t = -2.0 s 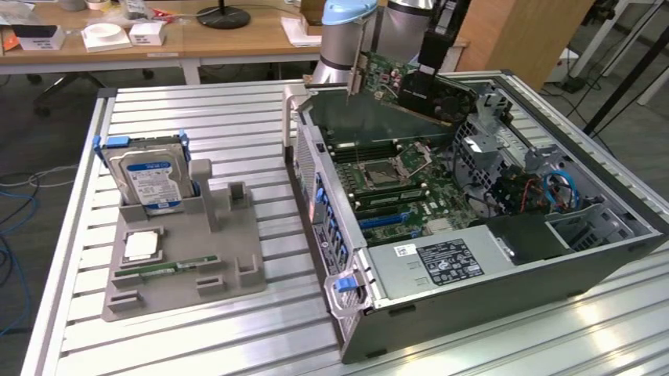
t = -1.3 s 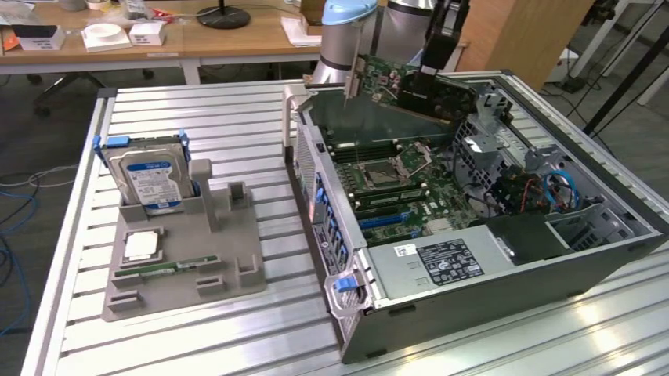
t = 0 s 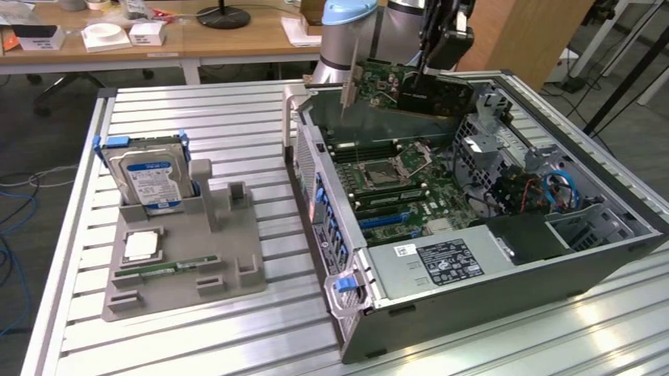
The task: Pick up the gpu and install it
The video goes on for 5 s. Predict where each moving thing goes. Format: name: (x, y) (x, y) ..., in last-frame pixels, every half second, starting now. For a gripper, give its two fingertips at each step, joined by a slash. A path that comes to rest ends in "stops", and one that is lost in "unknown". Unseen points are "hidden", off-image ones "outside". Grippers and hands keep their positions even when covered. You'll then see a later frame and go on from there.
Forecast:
graphics card: (410, 89) (409, 89) (409, 90) (408, 91) (408, 92) (407, 94) (407, 96) (407, 98) (407, 101) stops

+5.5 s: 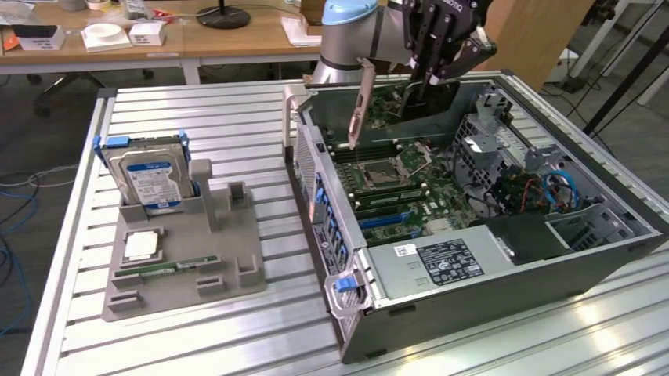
graphics card: (407, 102) (409, 105) (411, 108) (414, 111) (418, 112) (420, 114) (420, 117) (420, 120) (418, 125) (417, 129) (415, 132)
gripper: (414, 91)/(422, 99) (415, 94)/(422, 101) (417, 97)/(424, 105) (420, 99)/(427, 107) (425, 101)/(431, 108) (428, 102)/(434, 110) (428, 105)/(434, 113) (427, 110)/(433, 118) (425, 116)/(430, 123) (423, 120)/(428, 128) (422, 123)/(427, 131)

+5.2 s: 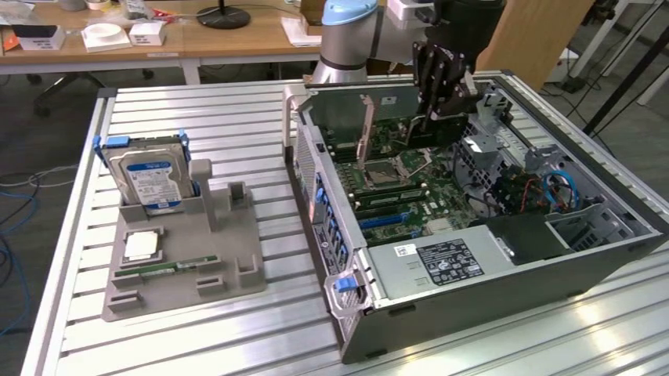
graphics card: (414, 134) (413, 139) (412, 145) (410, 150) (410, 155) (410, 160) (410, 165) (409, 169) (409, 171) (408, 174) (408, 177)
gripper: (422, 123)/(427, 131) (418, 124)/(423, 132) (416, 127)/(421, 135) (415, 134)/(420, 142) (419, 147)/(424, 154) (419, 154)/(424, 163) (418, 156)/(423, 164) (418, 156)/(423, 164) (418, 156)/(423, 164) (418, 156)/(423, 164) (414, 162)/(419, 170)

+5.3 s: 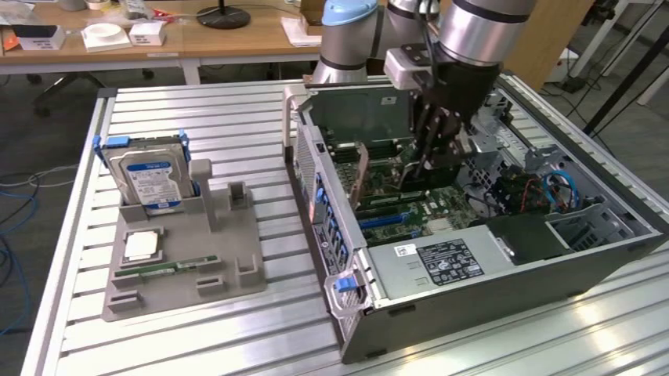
graphics card: (408, 179) (409, 187) (404, 193) (406, 194) (406, 193) (399, 194) (392, 194) (390, 198) (389, 201) (387, 204) (386, 206)
gripper: (415, 168)/(420, 176) (418, 177)/(423, 185) (408, 184)/(413, 192) (411, 185)/(416, 194) (412, 184)/(417, 193) (404, 183)/(409, 191) (396, 185)/(400, 193) (394, 188)/(398, 196) (393, 194)/(397, 202) stops

